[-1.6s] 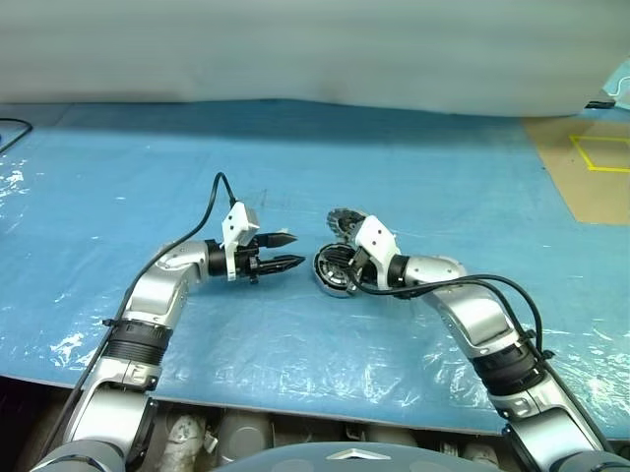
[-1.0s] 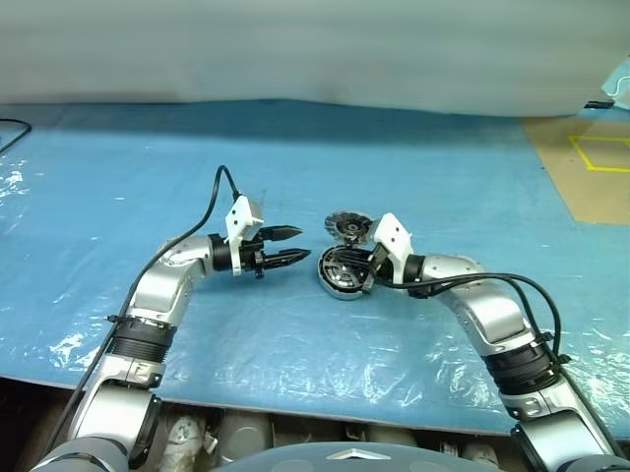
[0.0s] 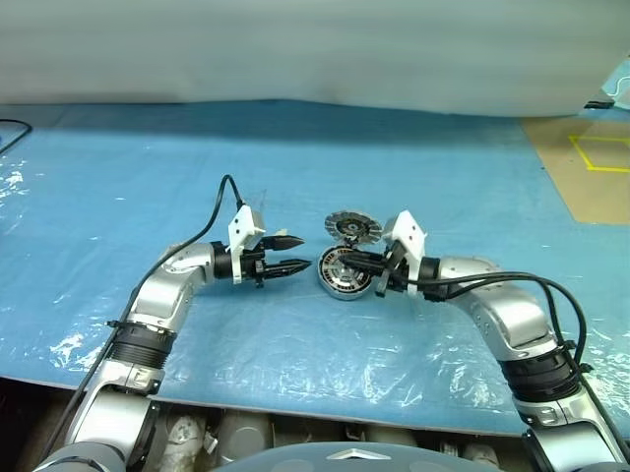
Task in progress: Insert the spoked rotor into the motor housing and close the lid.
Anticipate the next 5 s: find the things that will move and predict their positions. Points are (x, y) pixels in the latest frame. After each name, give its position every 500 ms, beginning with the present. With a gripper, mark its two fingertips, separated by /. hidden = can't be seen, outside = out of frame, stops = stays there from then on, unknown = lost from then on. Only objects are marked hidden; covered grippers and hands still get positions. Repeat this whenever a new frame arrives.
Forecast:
round silver motor housing: (345, 272) (351, 267) (337, 264) stops
round silver housing lid: (352, 227) (379, 229) (362, 234) (360, 234) (346, 245) (336, 257) stops
left gripper: (312, 263)/(304, 241) (312, 262)/(305, 244) (306, 254)/(305, 251) (299, 250)/(298, 247) (294, 245)/(293, 242) stops
right gripper: (339, 259)/(341, 256) (391, 249)/(394, 246) (402, 229)/(404, 226) (376, 221)/(378, 218) (346, 236)/(348, 232) (328, 250)/(333, 241) (324, 253)/(337, 228) (321, 261)/(338, 222) (321, 265)/(332, 236) (321, 268)/(326, 251) (322, 269)/(335, 241)

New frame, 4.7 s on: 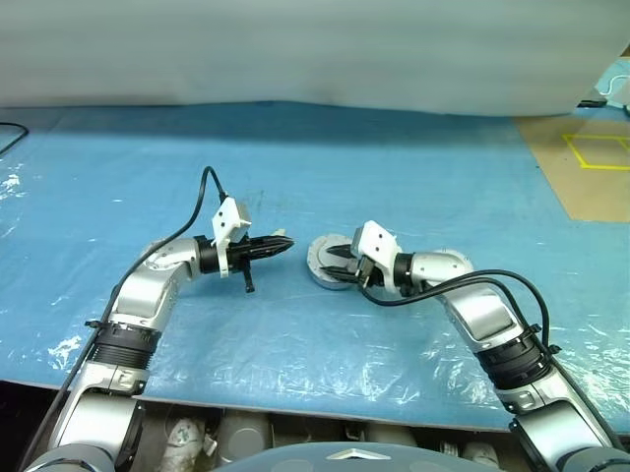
right gripper: (320, 268)/(326, 250) (323, 269)/(341, 235) (321, 271)/(336, 239) (324, 273)/(339, 243) (326, 270)/(341, 240) (327, 266)/(343, 237) (330, 265)/(345, 236) (328, 262)/(345, 235) (327, 264)/(344, 237) (327, 267)/(343, 239) (332, 269)/(348, 241)

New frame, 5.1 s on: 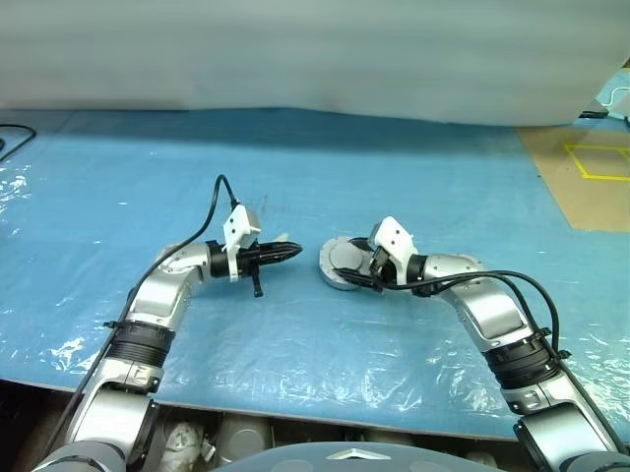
round silver motor housing: (345, 264) (345, 265) (347, 265) (349, 265) (350, 265) (350, 265) (350, 264) (348, 263) (343, 263) (334, 262) (324, 253)
round silver housing lid: (345, 259) (345, 260) (347, 260) (349, 260) (350, 259) (350, 258) (350, 258) (347, 257) (341, 259) (333, 261) (322, 250)
left gripper: (302, 250)/(301, 247) (321, 256)/(320, 253) (326, 258)/(325, 255) (331, 261)/(330, 258) (331, 260)/(331, 257) (329, 258)/(328, 255) (327, 258)/(326, 255) (323, 259)/(322, 256) (321, 257)/(320, 254) (313, 246)/(312, 243) (286, 222)/(287, 218)
right gripper: (333, 269)/(348, 241) (332, 270)/(348, 241) (333, 270)/(351, 240) (334, 270)/(355, 239) (348, 267)/(365, 246) (368, 261)/(379, 256) (378, 277)/(385, 284) (356, 256)/(364, 266) (346, 248)/(358, 264) (342, 245)/(356, 262) (333, 236)/(346, 254)

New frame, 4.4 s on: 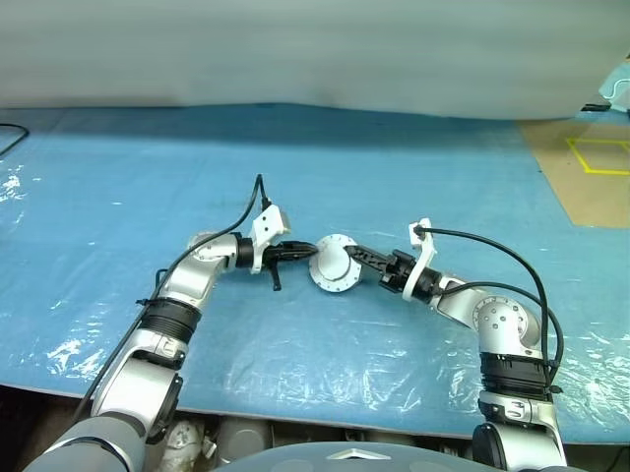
round silver motor housing: (336, 264) (326, 255) (316, 246) (302, 213) (284, 183) (273, 173) (272, 174) (291, 180) (318, 203) (322, 228) (322, 233)
round silver housing lid: (335, 263) (324, 252) (314, 242) (301, 208) (283, 177) (272, 167) (271, 168) (291, 174) (318, 196) (322, 220) (322, 226)
left gripper: (318, 251)/(317, 248) (292, 227)/(292, 223) (265, 202)/(267, 198) (249, 177)/(251, 173) (248, 173)/(246, 163) (265, 189)/(261, 167) (270, 189)/(266, 164) (250, 189)/(244, 170) (233, 180)/(227, 163) (264, 218)/(258, 207) (281, 260)/(269, 239)
right gripper: (344, 247)/(358, 264) (335, 237)/(348, 255) (326, 228)/(338, 247) (314, 195)/(324, 215) (298, 163)/(307, 185) (289, 151)/(298, 175) (288, 151)/(298, 176) (307, 161)/(313, 183) (333, 187)/(335, 207) (337, 213)/(342, 229) (339, 213)/(344, 223)

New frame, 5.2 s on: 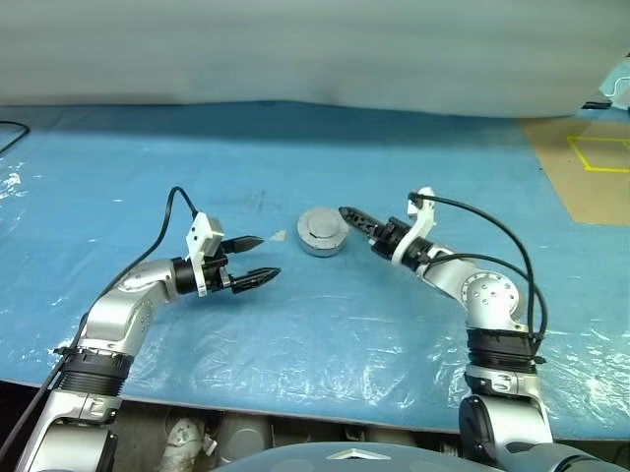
left gripper: (281, 270)/(264, 240) (283, 264)/(265, 234) (283, 264)/(266, 235) (284, 265)/(266, 236) (285, 265)/(267, 236) (286, 264)/(268, 237) (288, 263)/(270, 236) stops
right gripper: (339, 208)/(344, 216) (313, 228)/(325, 219) (304, 232)/(326, 212) (301, 235)/(326, 212) (304, 232)/(327, 211) (308, 225)/(334, 208) (307, 228)/(330, 209) (310, 229)/(333, 209) (314, 228)/(337, 209) (311, 237)/(332, 216) (306, 240)/(327, 218)

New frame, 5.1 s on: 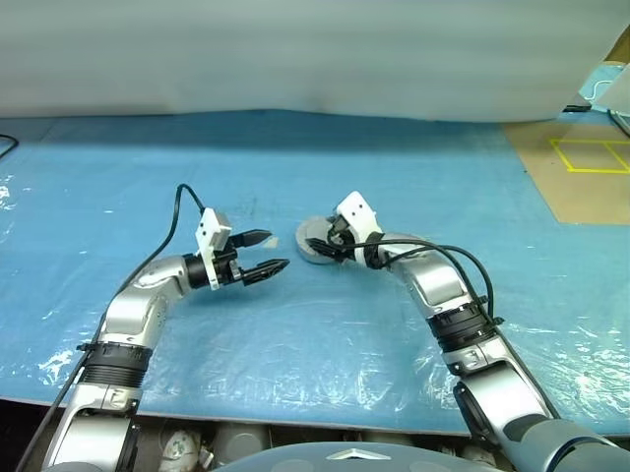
round silver motor housing: (320, 241) (321, 242) (326, 243) (330, 242) (335, 242) (335, 242) (332, 240) (328, 235) (326, 232) (322, 224) (307, 181)
round silver housing lid: (320, 236) (321, 236) (326, 236) (331, 236) (336, 236) (336, 236) (332, 234) (328, 231) (326, 228) (322, 219) (307, 175)
left gripper: (289, 261)/(272, 233) (307, 237)/(299, 226) (309, 240)/(305, 235) (315, 238)/(311, 233) (319, 236)/(315, 231) (319, 236)/(315, 231) (317, 238)/(313, 233) (314, 239)/(311, 234) (312, 240)/(309, 235) (278, 223)/(277, 219) (253, 207)/(254, 203)
right gripper: (305, 240)/(327, 218) (306, 242)/(327, 219) (311, 241)/(332, 219) (317, 235)/(341, 215) (324, 228)/(352, 209) (355, 235)/(360, 240) (337, 243)/(344, 252) (328, 244)/(335, 253) (328, 245)/(333, 254) (325, 234)/(332, 247) (311, 192)/(317, 209)

